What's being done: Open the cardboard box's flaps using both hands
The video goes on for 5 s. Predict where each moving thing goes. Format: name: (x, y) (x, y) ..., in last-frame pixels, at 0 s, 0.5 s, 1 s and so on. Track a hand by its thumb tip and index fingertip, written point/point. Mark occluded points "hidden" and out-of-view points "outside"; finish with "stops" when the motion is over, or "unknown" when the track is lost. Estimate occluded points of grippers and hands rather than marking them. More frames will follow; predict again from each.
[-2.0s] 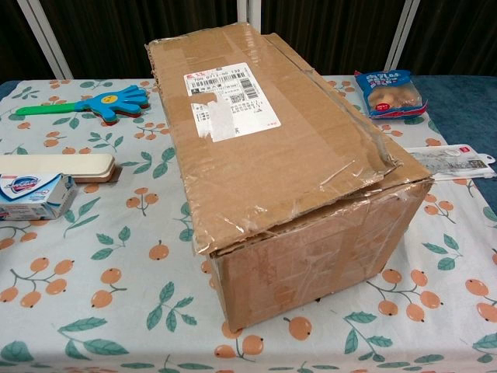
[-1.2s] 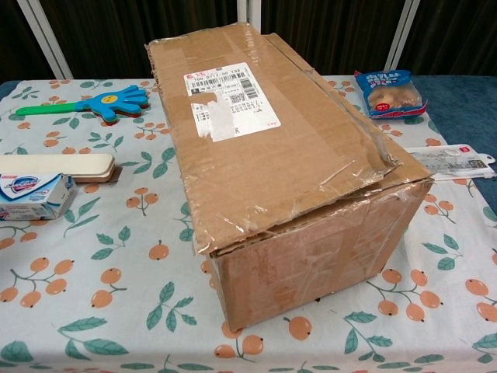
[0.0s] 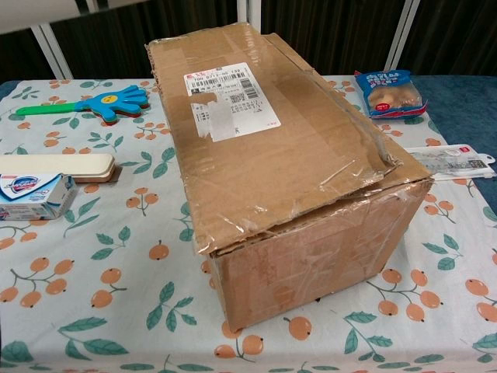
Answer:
brown cardboard box: (280, 177) (280, 177) (280, 177) (276, 176) (272, 171) (267, 169) (255, 178) (268, 180) (272, 180) stops
left robot hand: outside (379, 72)/(362, 33) (363, 91)/(343, 73) (352, 94)/(327, 83) (348, 82)/(322, 72) outside outside outside outside outside outside
right robot hand: outside outside outside outside outside outside outside outside (256, 36)/(225, 113) (226, 80)/(208, 152) (223, 99)/(211, 164)

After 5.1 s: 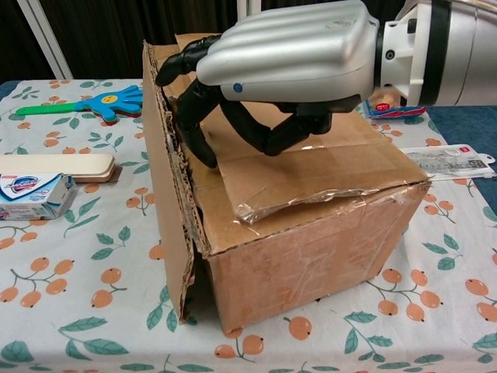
brown cardboard box: (273, 180) (277, 176) (289, 162) (295, 162) (278, 182) (278, 182) (278, 180) (277, 174) (277, 173) (278, 179) (278, 180)
right robot hand: (224, 100)/(213, 165) (257, 23)/(240, 103) outside outside outside outside (263, 89)/(205, 3) (228, 33)/(194, 0) outside outside outside

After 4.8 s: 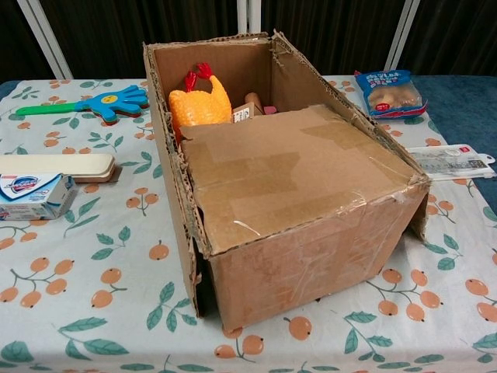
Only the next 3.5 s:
brown cardboard box: (278, 180) (278, 180) (278, 180) (279, 182) (283, 183) (291, 174) (298, 191) (294, 201)
right robot hand: outside (335, 59)/(295, 101) (316, 82)/(280, 117) (317, 66)/(284, 107) (331, 13)/(294, 68) outside outside outside

